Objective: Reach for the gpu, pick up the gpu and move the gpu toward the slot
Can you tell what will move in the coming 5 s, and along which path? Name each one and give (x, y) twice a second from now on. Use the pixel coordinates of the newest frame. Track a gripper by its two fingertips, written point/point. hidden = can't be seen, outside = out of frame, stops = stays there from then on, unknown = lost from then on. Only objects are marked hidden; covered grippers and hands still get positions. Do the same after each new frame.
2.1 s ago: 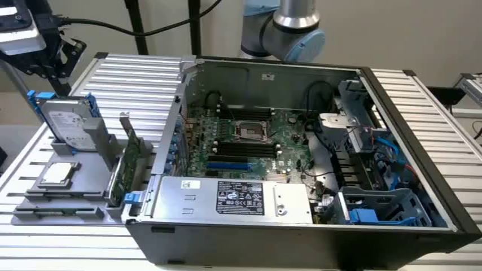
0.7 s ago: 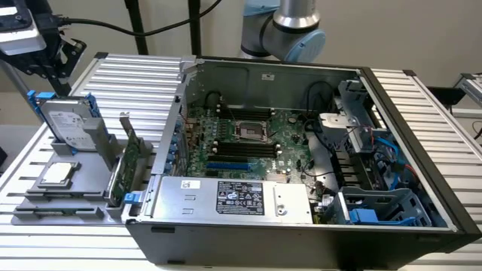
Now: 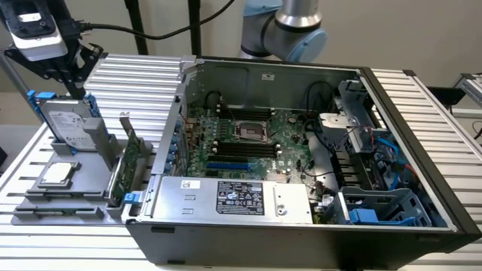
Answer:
black two-finger gripper: (76, 99)/(81, 98) (87, 105)/(93, 104) (95, 110)/(100, 109) (97, 113)/(102, 112) (99, 116)/(104, 115) (101, 119)/(106, 118) (103, 122)/(108, 121) (99, 122)/(112, 121) (94, 121)/(116, 122) (91, 124)/(118, 125) (90, 131)/(119, 131)

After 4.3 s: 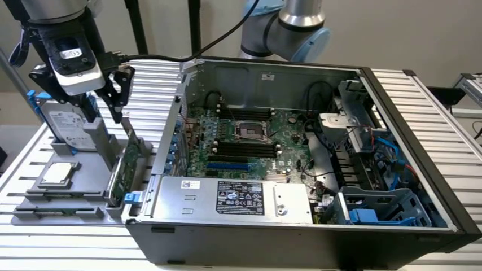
black two-finger gripper: (91, 121)/(118, 122) (90, 128)/(118, 128) (90, 135)/(119, 135) (89, 142)/(119, 142) (90, 145)/(120, 145) (92, 149)/(121, 149) (94, 153)/(123, 153) (96, 156)/(126, 156) (98, 159)/(127, 159) (99, 162)/(128, 161) (100, 165)/(129, 164)

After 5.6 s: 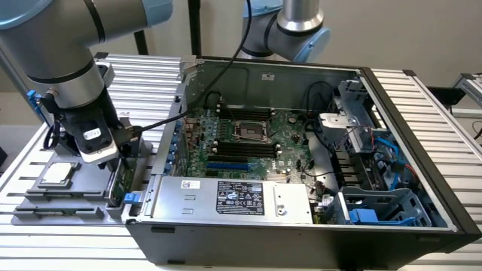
green graphics card: (124, 167) (124, 167) (124, 167) (124, 167) (124, 167) (123, 167) (122, 167) (121, 167) (120, 167) (119, 165) (116, 160)
black two-finger gripper: (102, 167)/(130, 166) (104, 167)/(132, 166) (105, 167)/(133, 166) (108, 167)/(133, 167) (111, 168)/(132, 167) (112, 168)/(130, 167) (112, 168)/(128, 167) (112, 168)/(126, 168) (113, 168)/(123, 168) (112, 165)/(121, 165) (110, 159)/(120, 159)

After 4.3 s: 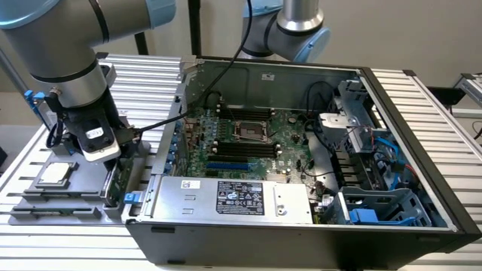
green graphics card: (120, 167) (117, 162) (115, 157) (112, 151) (110, 146) (111, 139) (113, 131) (120, 119) (128, 112) (137, 107) (147, 104)
black two-finger gripper: (113, 168)/(122, 168) (111, 161)/(120, 161) (109, 155)/(119, 155) (107, 148)/(117, 148) (105, 142)/(115, 142) (105, 132)/(116, 132) (107, 123)/(118, 123) (112, 111)/(123, 110) (121, 101)/(133, 101) (131, 95)/(144, 94) (141, 92)/(154, 91)

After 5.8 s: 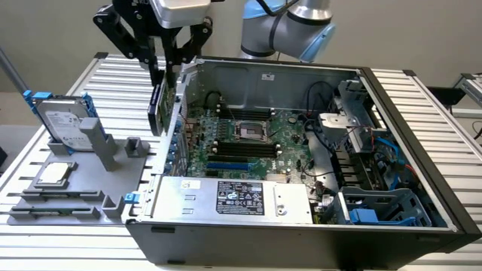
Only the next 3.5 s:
green graphics card: (163, 100) (179, 100) (196, 99) (213, 99) (229, 99) (245, 100) (258, 102) (271, 104)
black two-finger gripper: (157, 87)/(172, 87) (174, 87)/(189, 87) (192, 86)/(205, 87) (209, 86)/(222, 87) (224, 88)/(237, 89) (238, 91)/(252, 92) (252, 93)/(264, 95) (265, 95)/(277, 97)

